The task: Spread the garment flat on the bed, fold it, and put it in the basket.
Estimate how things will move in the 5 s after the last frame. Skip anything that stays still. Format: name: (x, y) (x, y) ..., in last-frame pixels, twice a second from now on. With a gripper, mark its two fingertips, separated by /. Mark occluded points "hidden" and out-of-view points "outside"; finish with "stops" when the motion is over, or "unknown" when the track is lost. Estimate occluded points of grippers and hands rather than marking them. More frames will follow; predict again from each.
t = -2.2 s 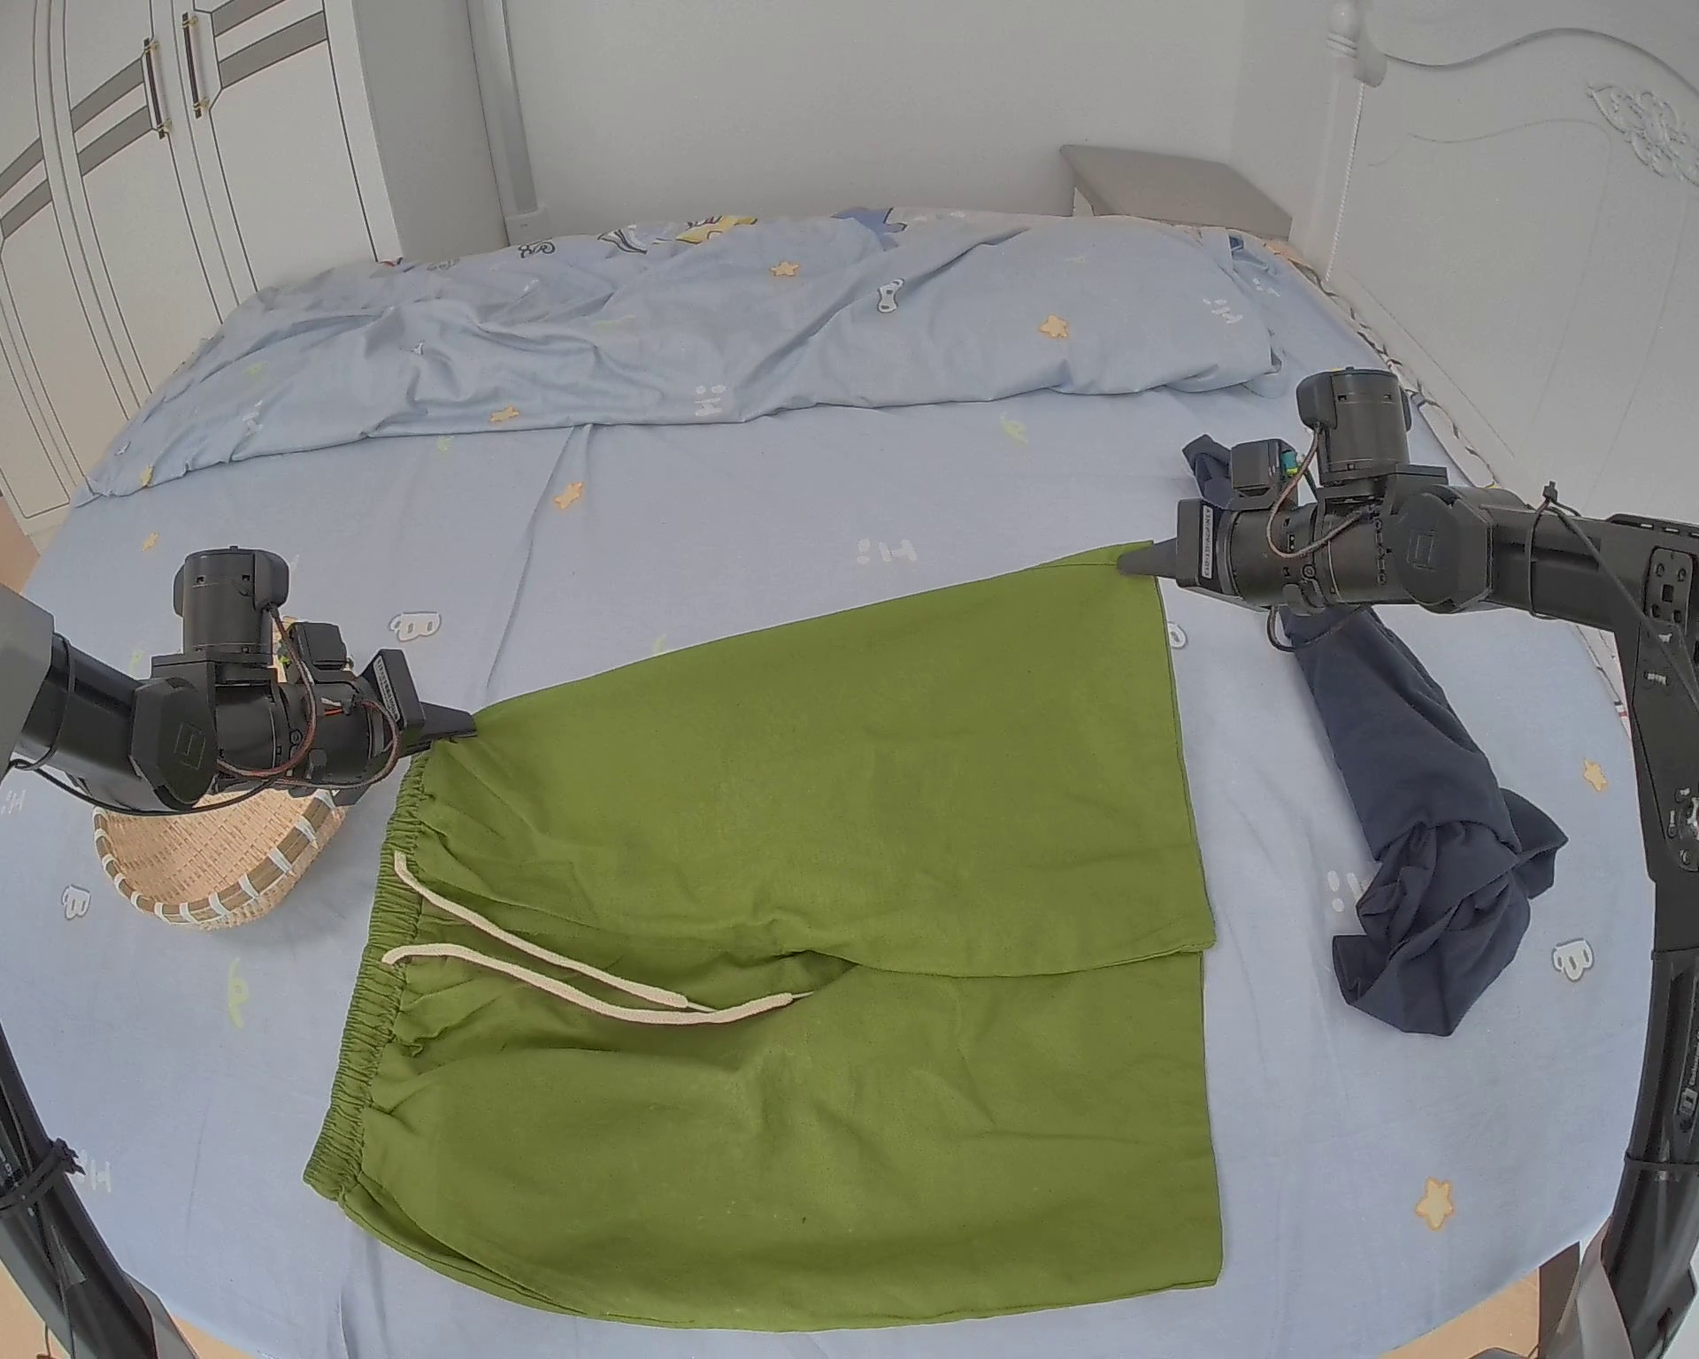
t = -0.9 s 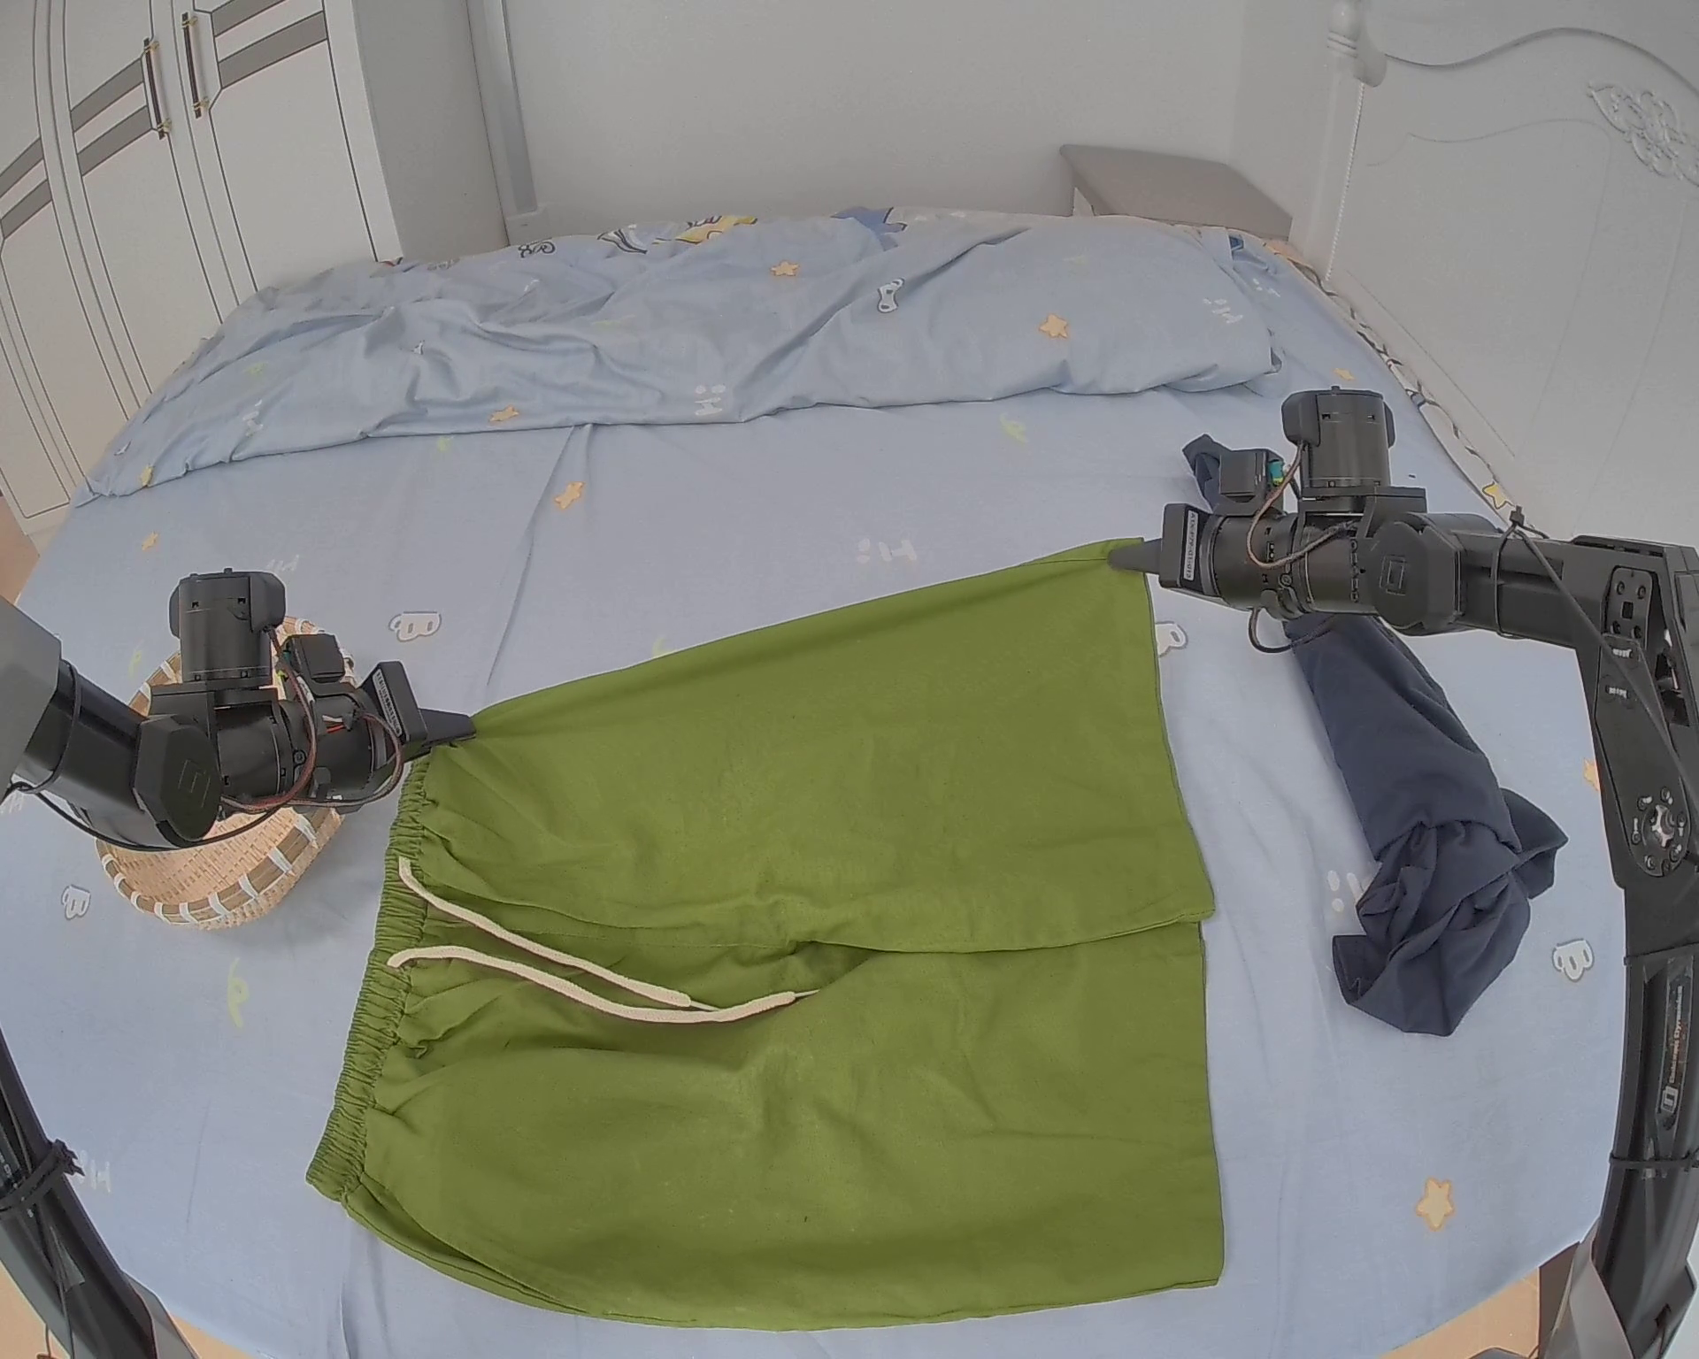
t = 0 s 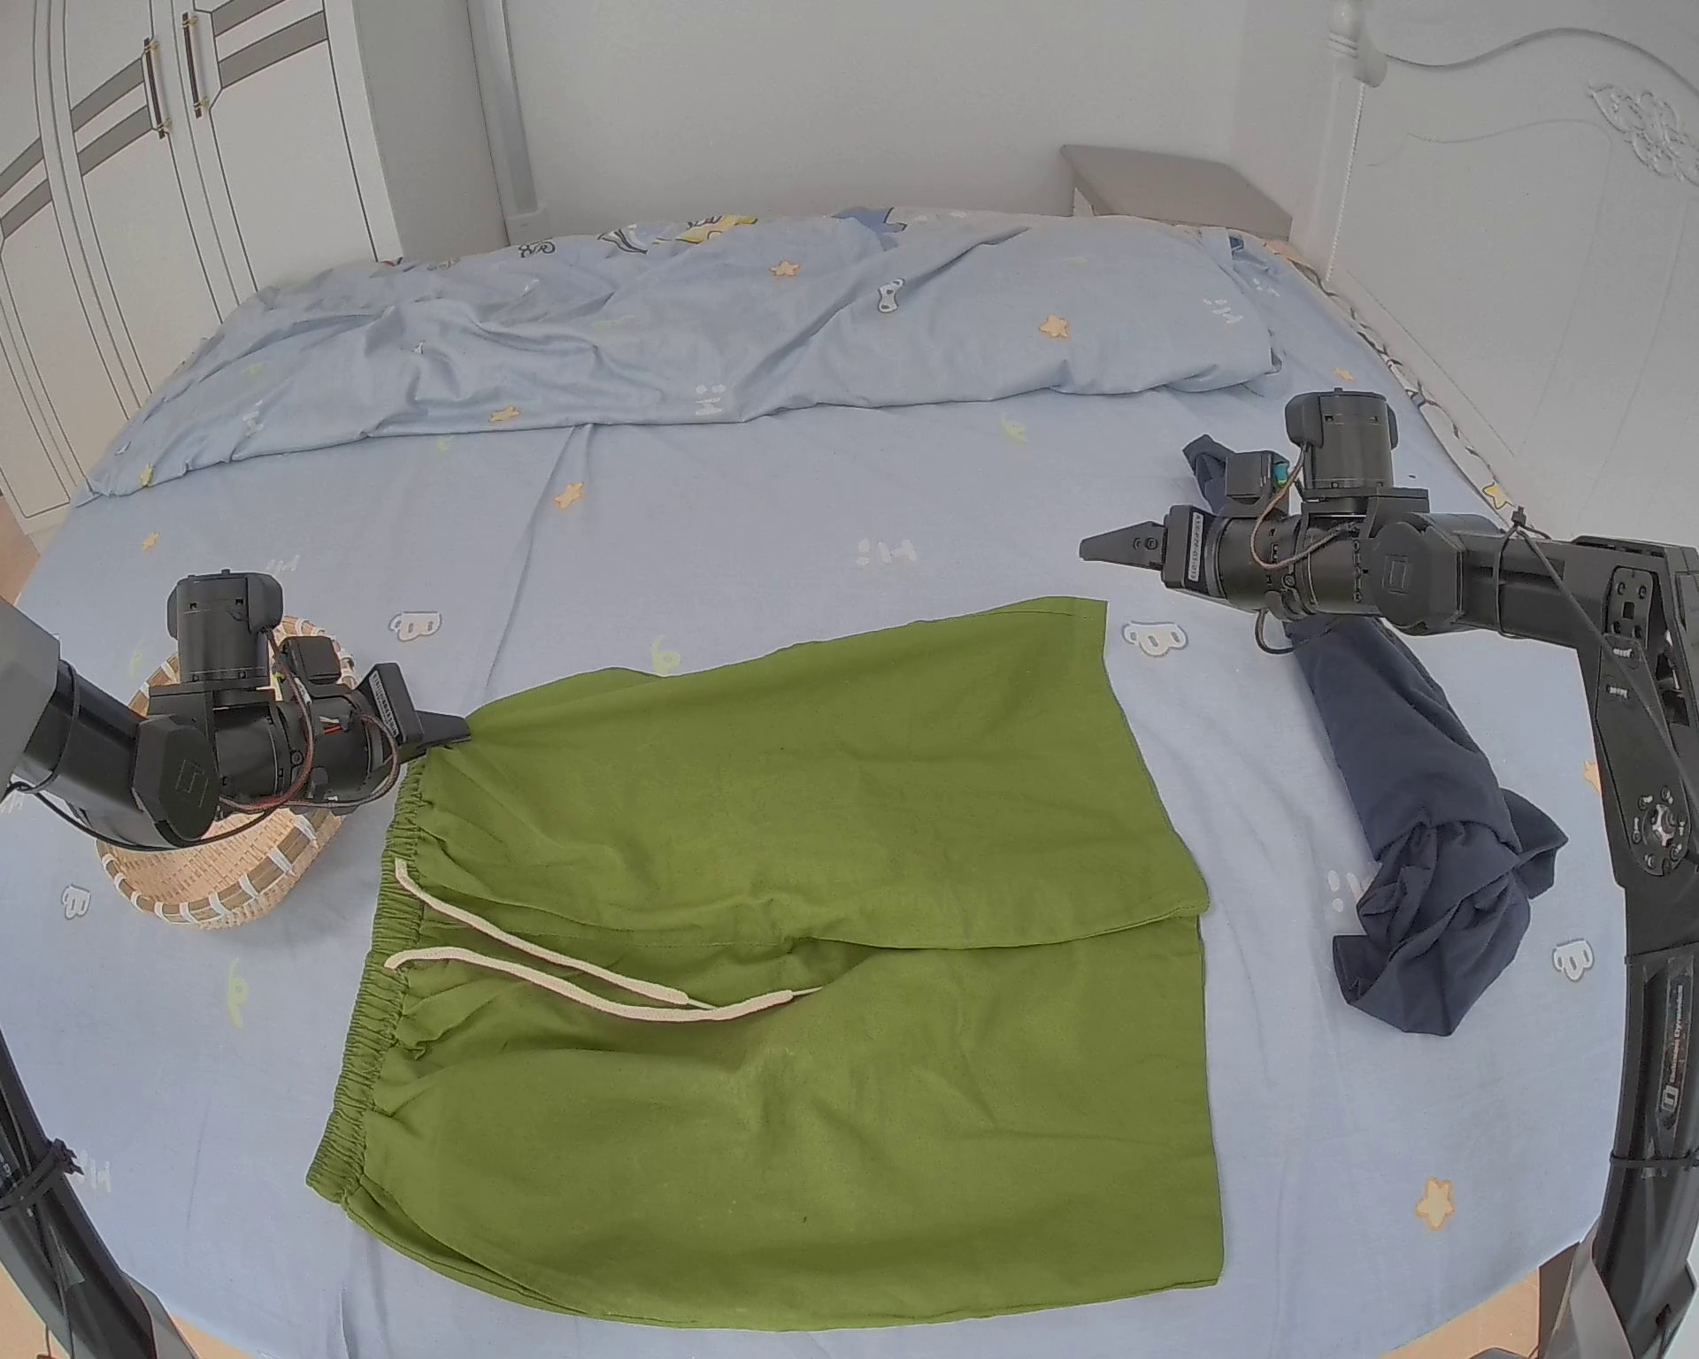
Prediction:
green shorts: (799, 977) (799, 977) (799, 977) (799, 977) (799, 1025) (799, 1033) stops
woven basket: (228, 778) (228, 778) (228, 778) (228, 778) (215, 818) (212, 825) (212, 825) (212, 825) (212, 825) (199, 811) (186, 797)
robot's left gripper: (452, 725)/(456, 721) (452, 738)/(471, 721) (418, 722)/(487, 654) (393, 643)/(454, 550) (386, 625)/(447, 538) (471, 715)/(538, 643) (575, 830)/(653, 776) (613, 876)/(697, 827) (494, 757)/(567, 692) (407, 753)/(467, 680) (425, 802)/(488, 741)
robot's right gripper: (1083, 554)/(1161, 574) (1106, 501)/(1188, 528) (1150, 529)/(1232, 562) (1220, 537)/(1289, 592) (1228, 543)/(1296, 597) (1222, 553)/(1291, 606) (1219, 560)/(1288, 612) (1209, 570)/(1279, 621) (1199, 578)/(1270, 628) (1194, 585)/(1265, 635) (1189, 590)/(1260, 639)

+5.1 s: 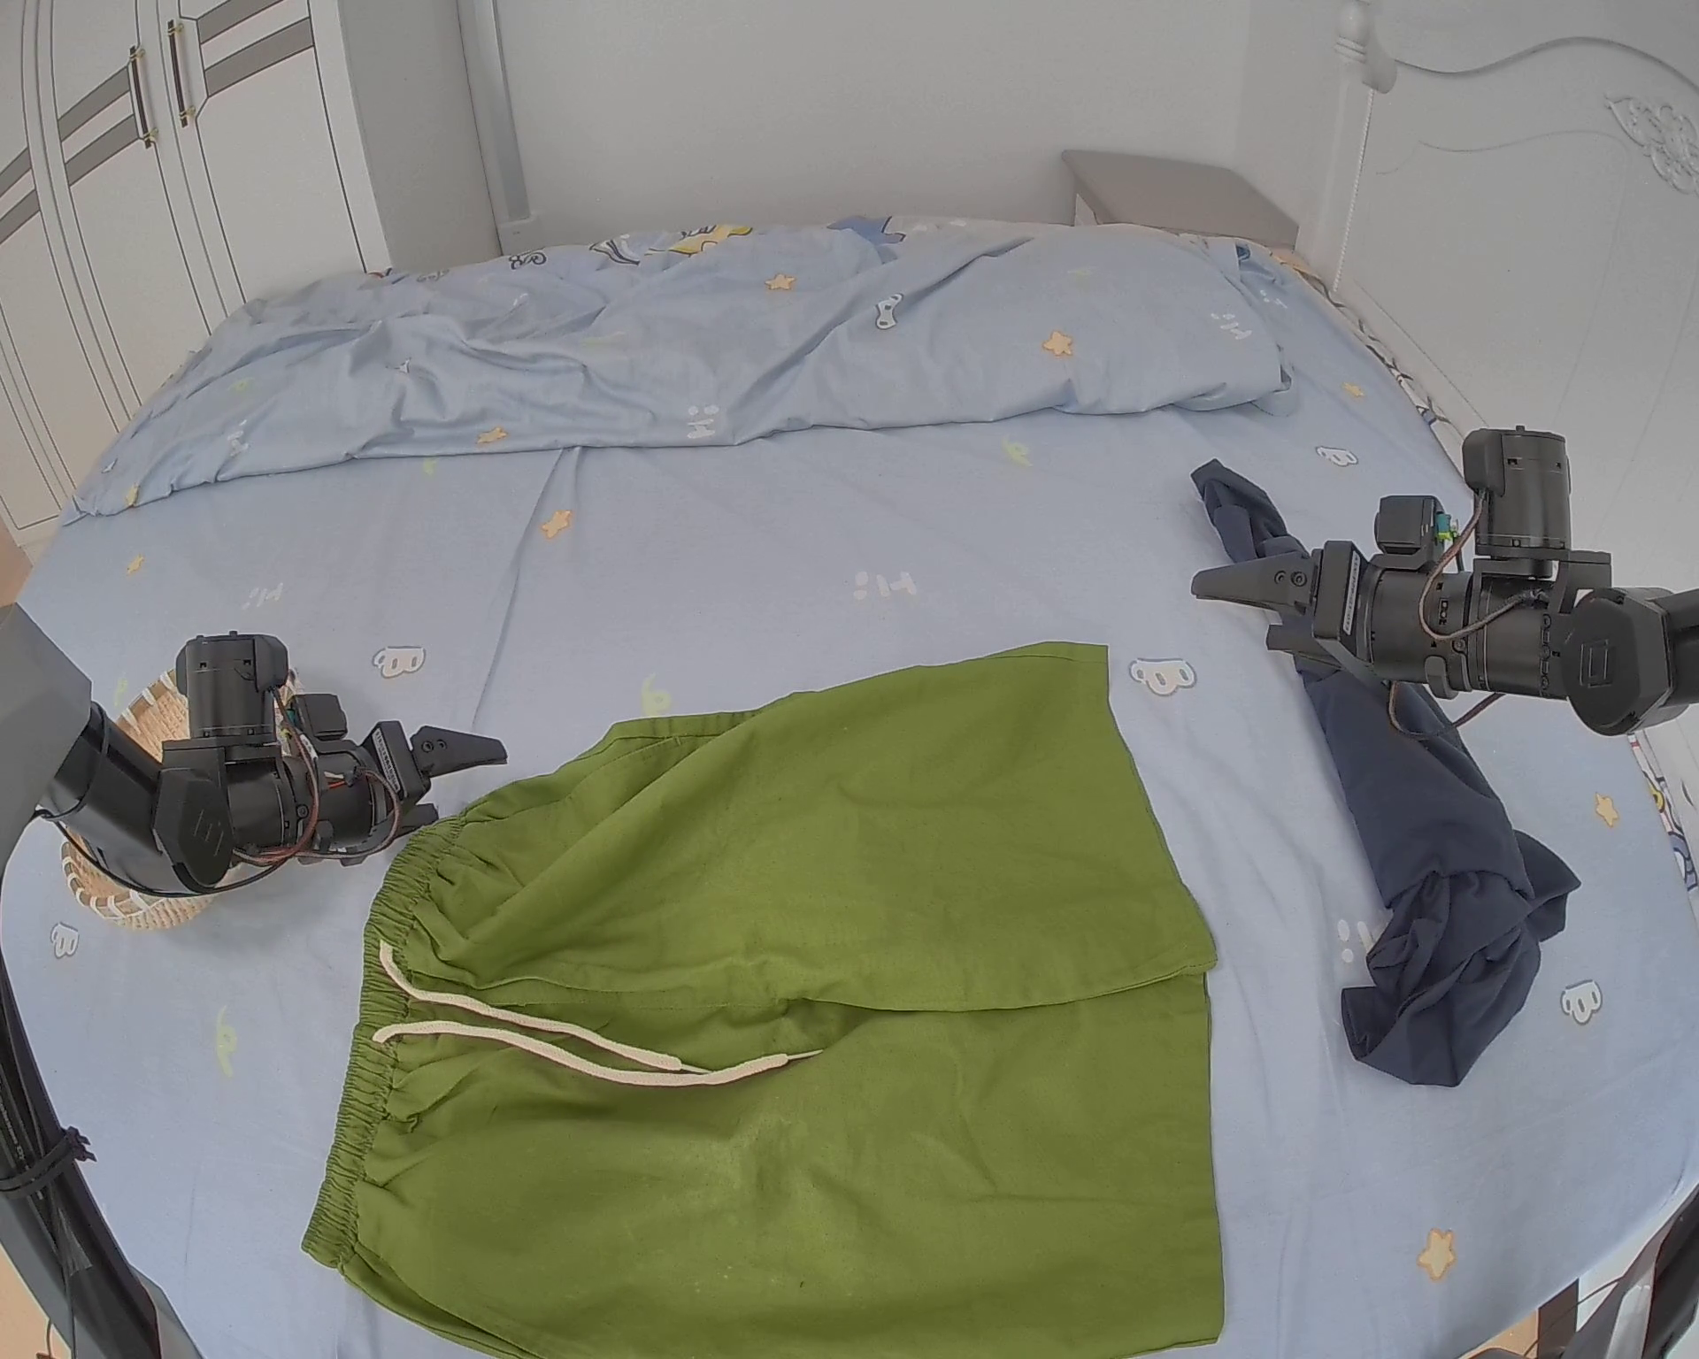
green shorts: (804, 1038) (804, 1038) (800, 1033) (792, 1026) (787, 1022) (787, 1023) (787, 1024) (788, 1024) (789, 1025) (789, 1025) (789, 999)
robot's left gripper: (429, 807)/(492, 747) (448, 816)/(497, 770) (466, 774)/(471, 769) (442, 696)/(446, 692) (410, 687)/(414, 683) (400, 689)/(404, 685) (385, 701)/(430, 660) (389, 688)/(444, 628) (361, 937)/(375, 871) (320, 1033)/(321, 975) (326, 1043)/(332, 989)
robot's right gripper: (1189, 591)/(1260, 640) (1188, 595)/(1260, 641) (1187, 595)/(1259, 641) (1183, 583)/(1255, 628) (1183, 583)/(1255, 629) (1186, 580)/(1258, 626) (1185, 581)/(1257, 627) (1194, 601)/(1266, 647) (1289, 823)/(1353, 855) (1320, 1019)/(1375, 1015) (1307, 1022)/(1362, 1010)

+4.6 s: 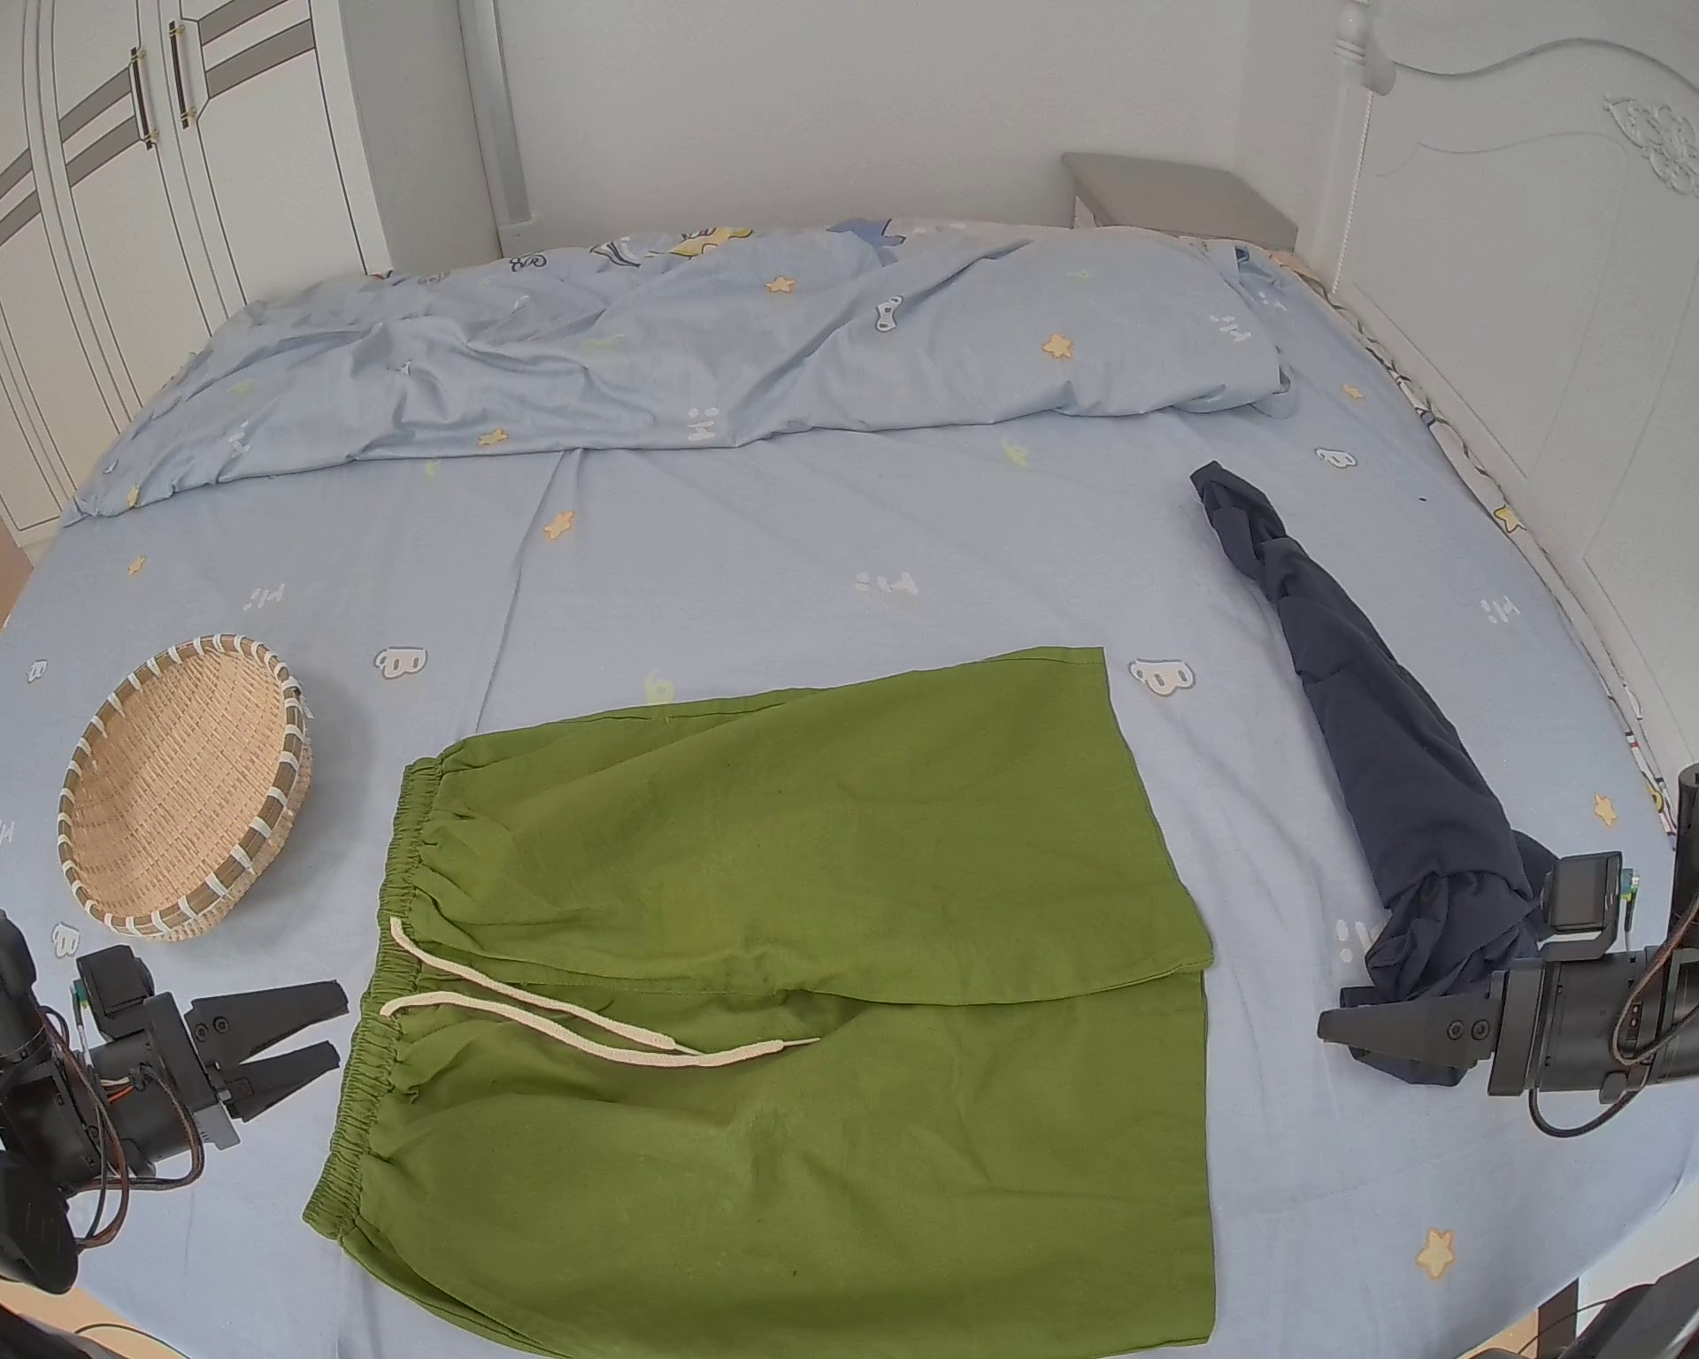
green shorts: (789, 1025) (789, 992) (789, 966) stops
woven basket: (183, 786) (195, 762) (204, 743) stops
robot's left gripper: (324, 1038)/(327, 984) (323, 1043)/(328, 987) (308, 1054)/(339, 1025) (282, 1086)/(318, 1050) (321, 1137)/(363, 1112) (332, 1135)/(374, 1113) (347, 1089)/(352, 1087) (354, 1102)/(358, 1099) stops
robot's right gripper: (1315, 1028)/(1370, 1020) (1301, 1029)/(1357, 1016) (1264, 1039)/(1326, 1027) (1207, 1052)/(1275, 1036) (1201, 1060)/(1269, 1043) (1201, 1062)/(1269, 1045) (1200, 1063)/(1268, 1046) (1195, 1247)/(1269, 1207) (1129, 1310)/(1206, 1257) (1093, 1310)/(1170, 1259) (1117, 1296)/(1173, 1270)

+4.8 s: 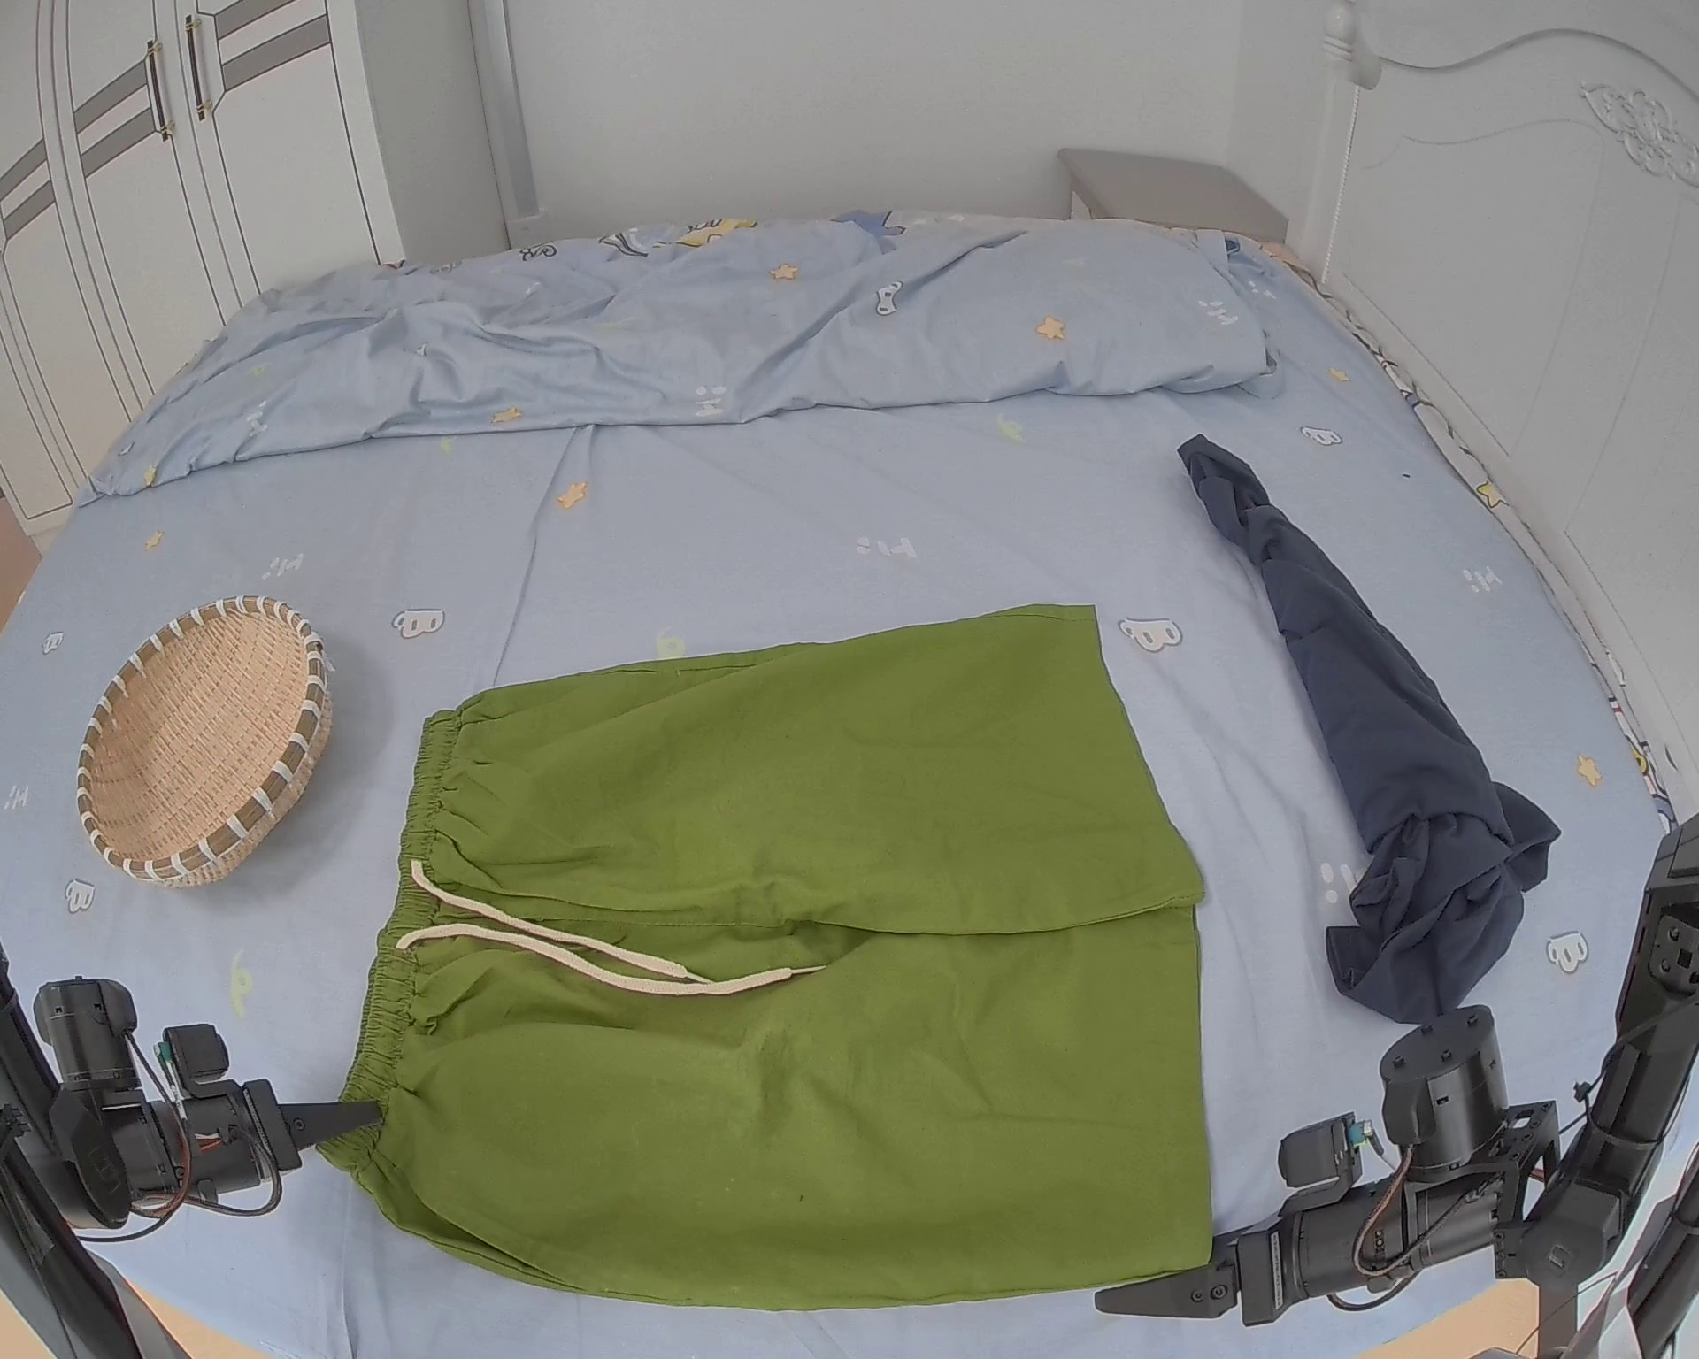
green shorts: (791, 966) (793, 966) (796, 964) (796, 966) (796, 966) (796, 967) (796, 969) (796, 961) (803, 885) (810, 804) (820, 767)
robot's left gripper: (364, 1105)/(369, 1103) (364, 1106)/(369, 1103) (364, 1108)/(369, 1105) (365, 1109)/(370, 1107) (365, 1109)/(369, 1106) (364, 1108)/(369, 1106) (362, 1107)/(366, 1105) (362, 1094)/(366, 1090) (367, 1010)/(370, 1002) (334, 794)/(338, 782) (363, 711)/(368, 699)
robot's right gripper: (1095, 1308)/(1173, 1266) (1167, 1286)/(1172, 1284) (1184, 1259)/(1189, 1257) (1189, 1267)/(1213, 1258) (1151, 1276)/(1219, 1252) (1117, 1252)/(1188, 1237) (1173, 1269)/(1179, 1268) (1191, 1230)/(1195, 1229) (1184, 1044)/(1189, 1045) (1207, 693)/(1212, 698) (1198, 569)/(1202, 574)

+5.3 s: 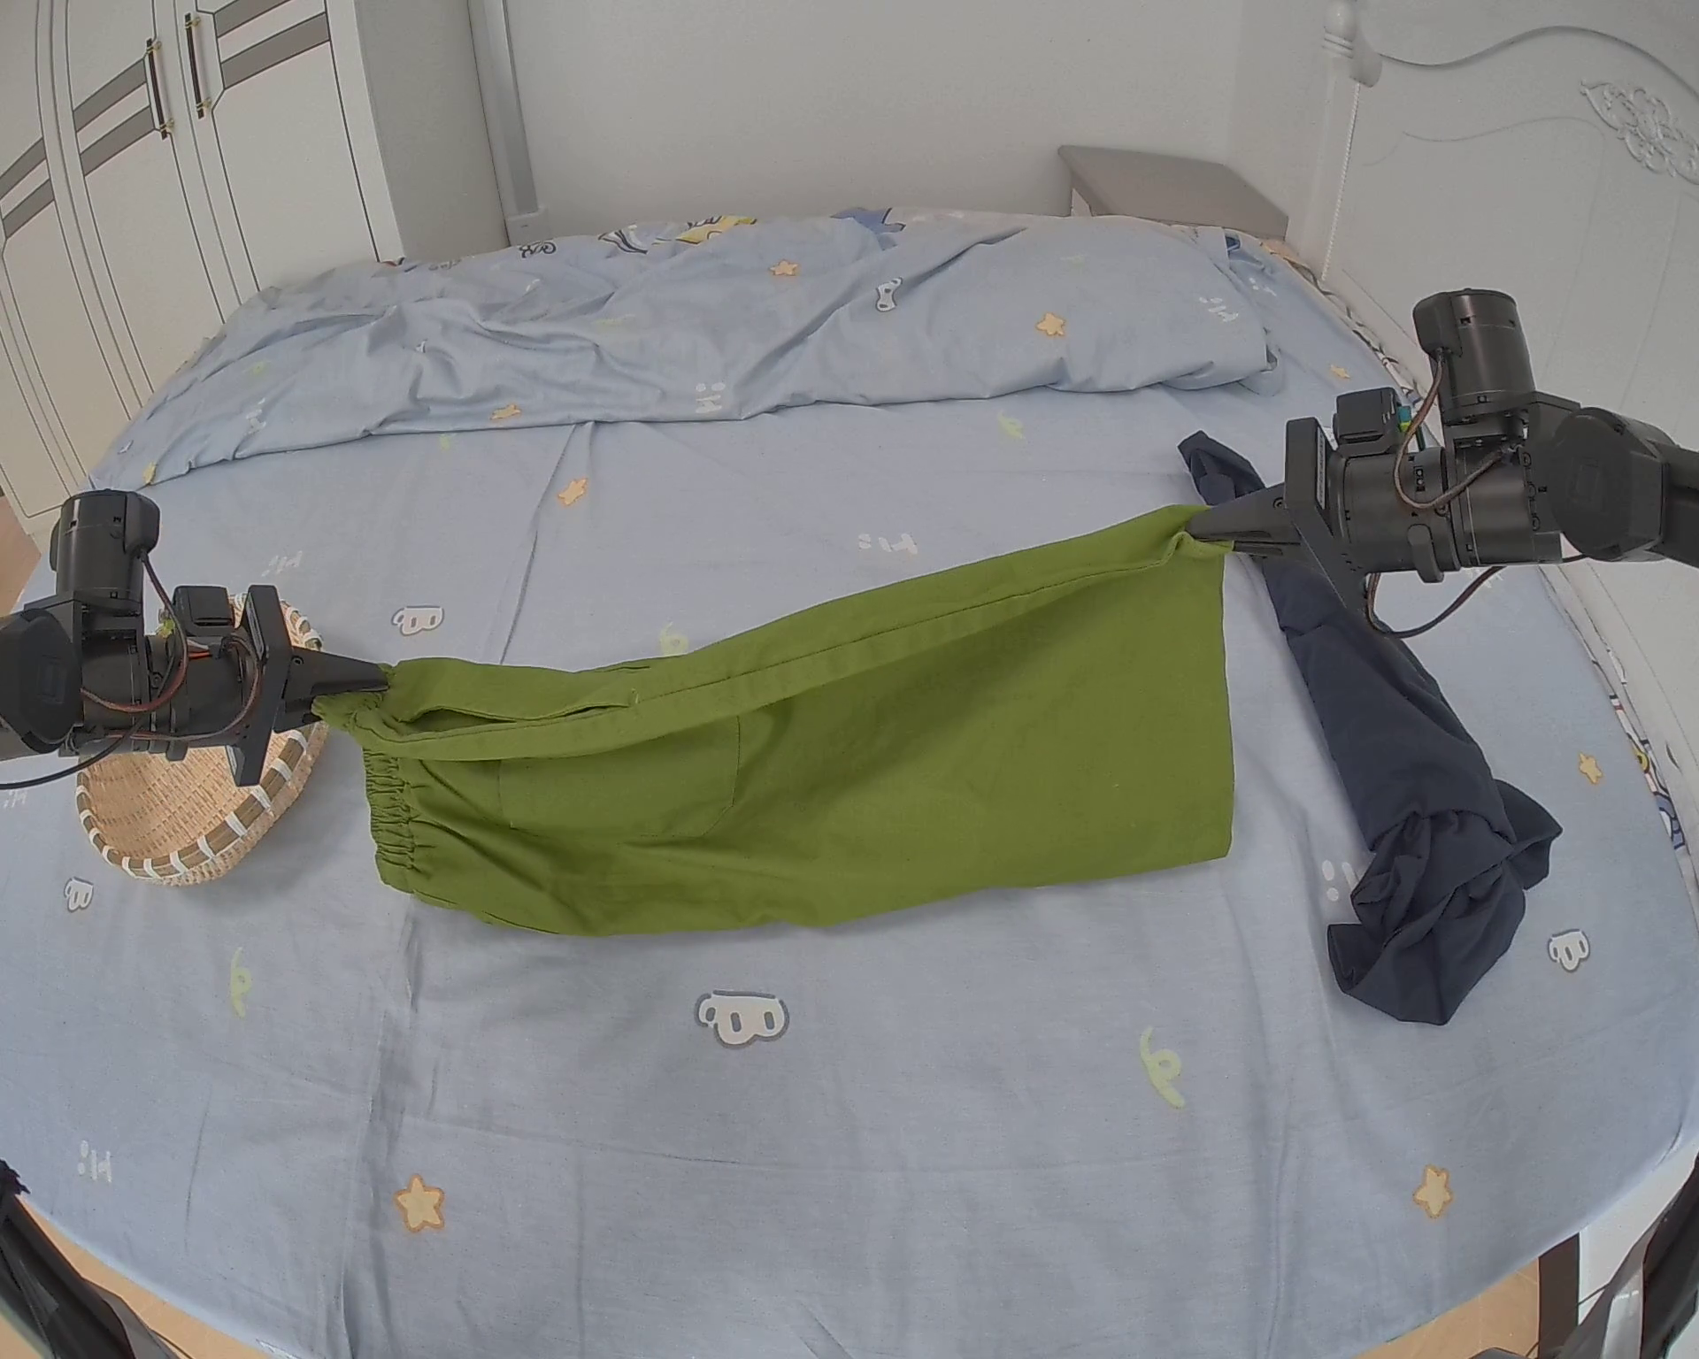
green shorts: (831, 751) (828, 743) (805, 765) (799, 769) (819, 748) (827, 740) (817, 750) (809, 759) (807, 756) (783, 756) (783, 751)
robot's left gripper: (369, 682)/(374, 671) (384, 684)/(388, 672) (384, 700)/(388, 689) (388, 719)/(393, 708) (389, 726)/(394, 716) (388, 717)/(393, 707) (379, 745)/(413, 678) (382, 732)/(422, 637) (437, 695)/(481, 597) (451, 672)/(483, 579) (446, 662)/(471, 567)
robot's right gripper: (1184, 534)/(1189, 539) (1159, 531)/(1164, 535) (1153, 580)/(1158, 585) (1143, 609)/(1148, 613) (1141, 499)/(1146, 502) (1136, 502)/(1141, 506) (1113, 534)/(1118, 537) (1056, 518)/(1128, 569) (1053, 514)/(1125, 570) (1069, 518)/(1140, 581) (1124, 553)/(1191, 619)

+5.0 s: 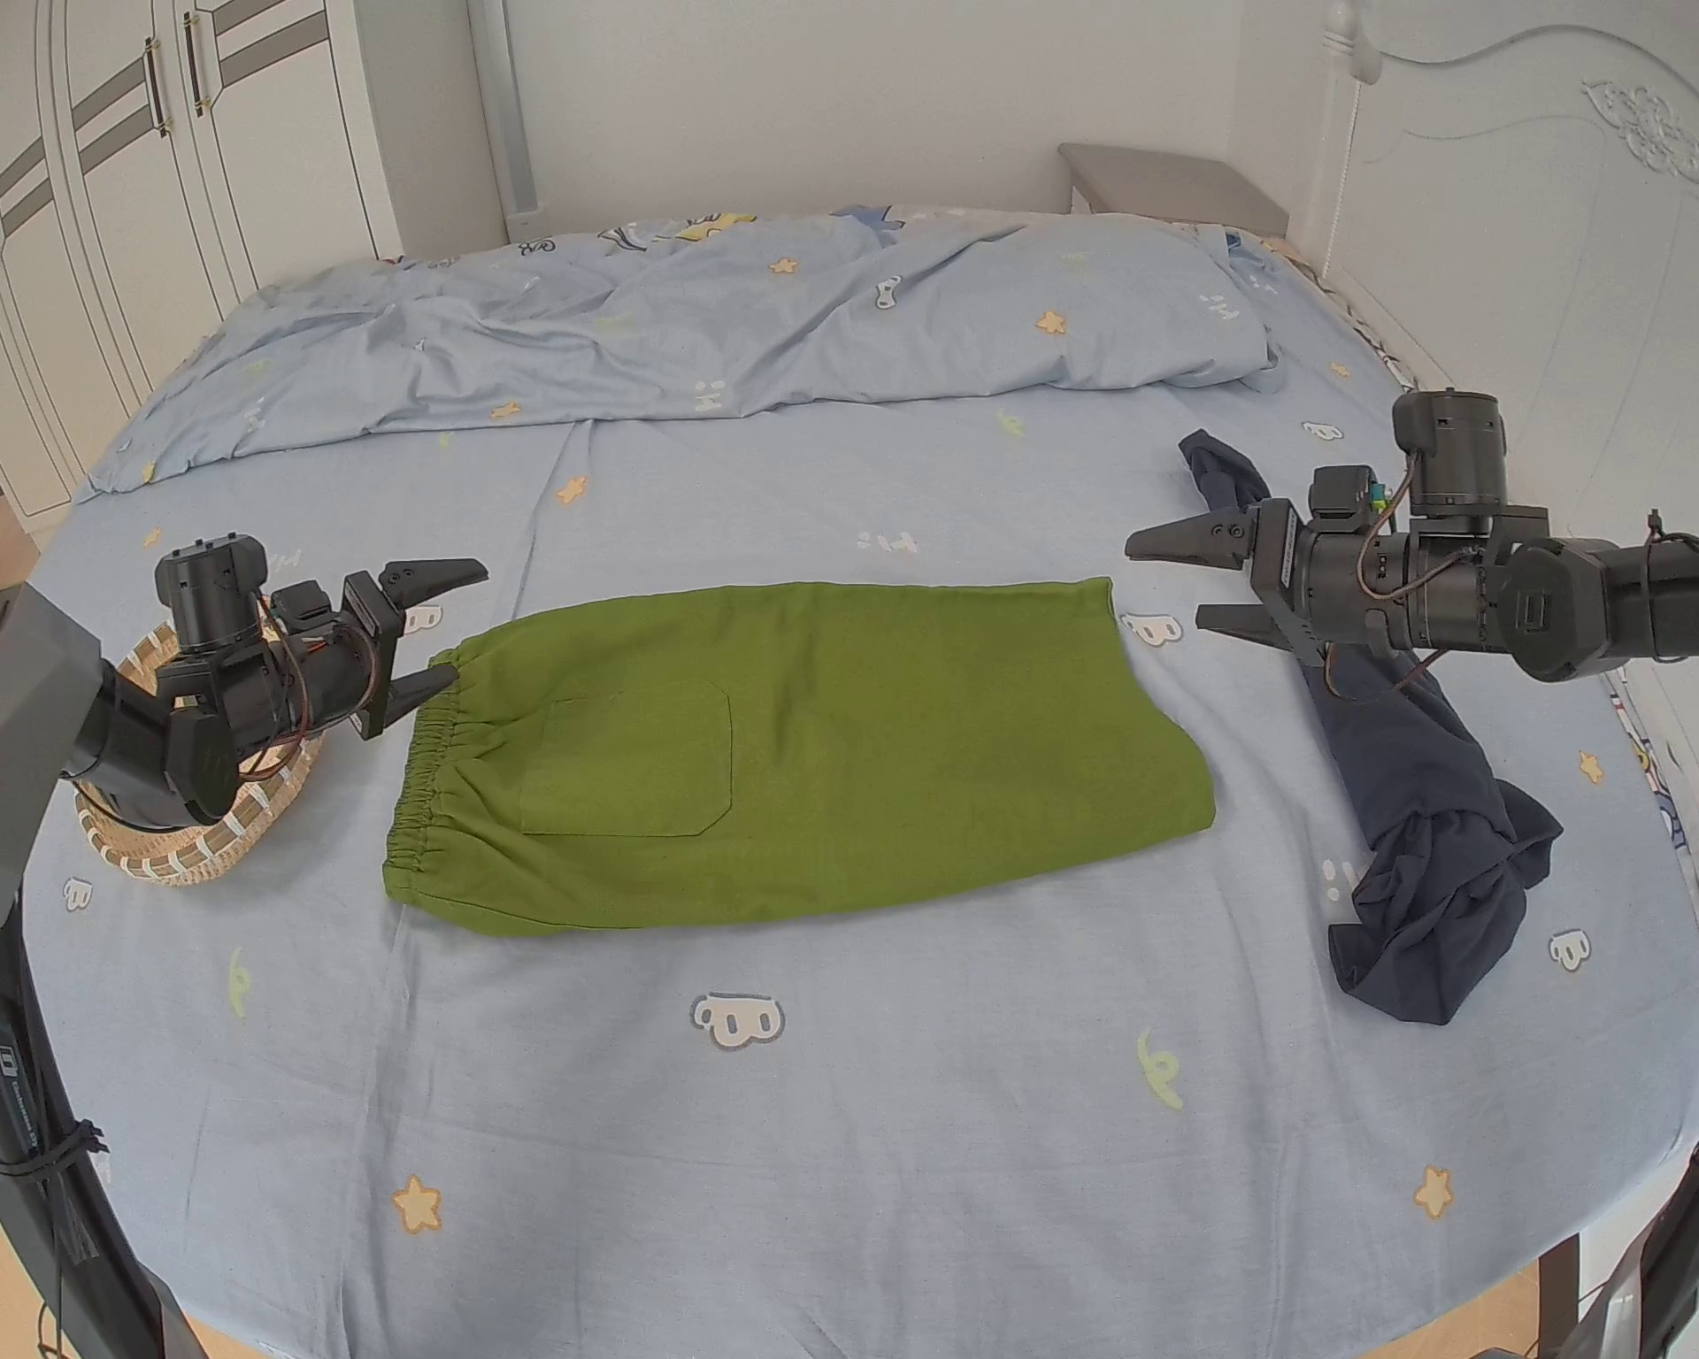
green shorts: (783, 751) (783, 775) (783, 798) stops
woven basket: (202, 743) (195, 762) (187, 780) stops
robot's left gripper: (446, 662)/(471, 567) (369, 653)/(369, 537) (360, 653)/(352, 536) (377, 725)/(374, 632) (388, 784)/(439, 724) (345, 789)/(400, 722) (376, 833)/(431, 768) (395, 851)/(453, 793) (421, 861)/(481, 807) (438, 849)/(484, 809) (454, 824)/(462, 814)
robot's right gripper: (1124, 553)/(1191, 619) (1208, 529)/(1263, 606) (1206, 533)/(1261, 610) (1160, 543)/(1223, 604) (1148, 562)/(1215, 618) (1143, 571)/(1210, 626) (1141, 576)/(1208, 630) (1141, 576)/(1209, 631) (1140, 578)/(1207, 632) (1141, 577)/(1208, 631) (1142, 595)/(1209, 648)

